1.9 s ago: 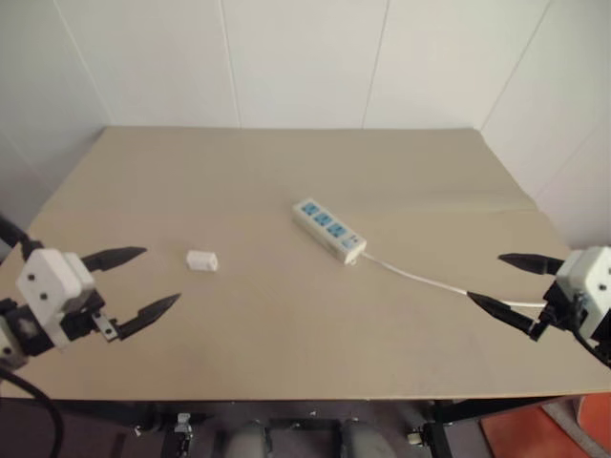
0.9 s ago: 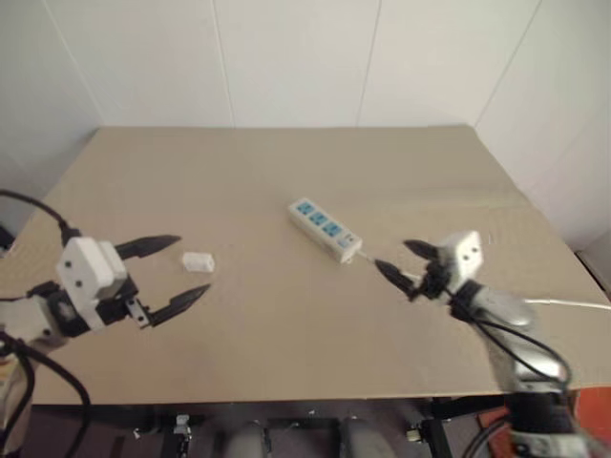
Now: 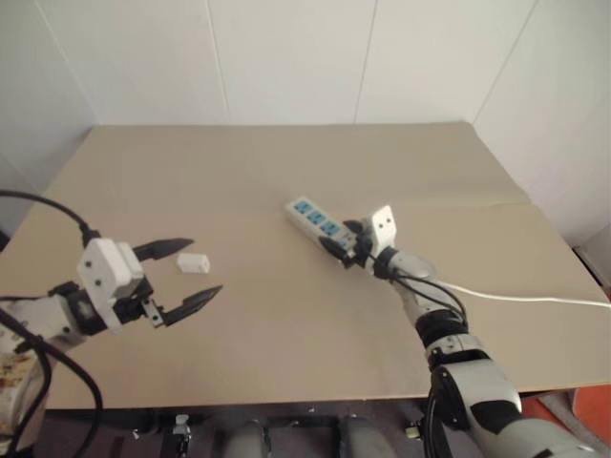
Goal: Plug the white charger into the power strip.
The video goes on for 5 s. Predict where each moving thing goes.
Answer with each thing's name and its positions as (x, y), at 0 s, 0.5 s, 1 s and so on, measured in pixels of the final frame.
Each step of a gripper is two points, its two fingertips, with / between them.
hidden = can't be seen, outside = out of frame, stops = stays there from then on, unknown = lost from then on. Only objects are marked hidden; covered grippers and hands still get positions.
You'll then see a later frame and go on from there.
white charger: (193, 263) (188, 265) (188, 265) (188, 265) (190, 264) (192, 262) (192, 262) (192, 262) (193, 262) (196, 262) (209, 252)
white power strip with blue sockets: (322, 229) (316, 229) (310, 240) (304, 250) (298, 286) (289, 313) (283, 316) (283, 317) (283, 320) (283, 324) (284, 325)
left gripper: (195, 240)/(223, 285) (194, 243)/(222, 287) (191, 226)/(218, 272) (187, 209)/(213, 257) (193, 197)/(200, 243) (200, 218)/(195, 248) (198, 242)/(192, 263) (194, 256)/(186, 283) (197, 260)/(191, 284) (200, 258)/(197, 278) (214, 247)/(215, 265)
right gripper: (342, 221)/(318, 238) (338, 226)/(313, 240) (337, 236)/(312, 254) (336, 245)/(312, 267) (330, 270)/(318, 303) (321, 289)/(315, 329) (315, 293)/(309, 333) (315, 294)/(308, 334) (316, 298)/(308, 337) (317, 302)/(309, 342) (317, 302)/(309, 343)

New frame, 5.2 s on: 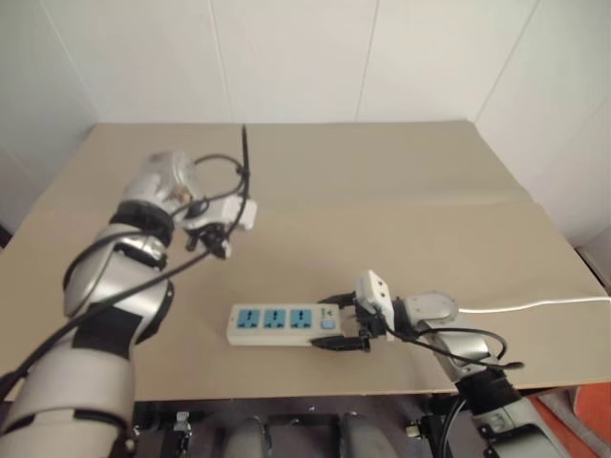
white charger: (216, 246) (294, 171) (319, 203) (315, 242) (308, 278) (305, 301) (306, 304) (308, 307) (307, 310) (307, 311) (304, 314)
left gripper: (221, 242)/(224, 259) (302, 155)/(308, 172) (324, 181)/(337, 198) (321, 221)/(332, 239) (316, 259)/(324, 277) (315, 283)/(320, 303) (317, 288)/(321, 307) (319, 292)/(322, 311) (318, 297)/(321, 316) (317, 298)/(320, 317) (314, 302)/(317, 321)

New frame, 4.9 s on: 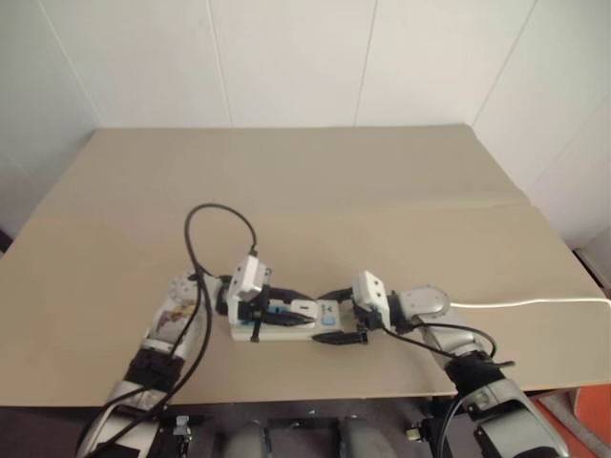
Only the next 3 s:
left gripper: (314, 302)/(317, 321) (313, 302)/(316, 321) (312, 303)/(314, 322) (302, 301)/(305, 329) (294, 284)/(292, 328) (273, 271)/(274, 317) (239, 275)/(240, 320)
right gripper: (317, 299)/(311, 337) (316, 299)/(310, 337) (315, 300)/(309, 338) (315, 299)/(311, 338) (322, 298)/(317, 337) (352, 294)/(348, 334) (394, 281)/(390, 324)

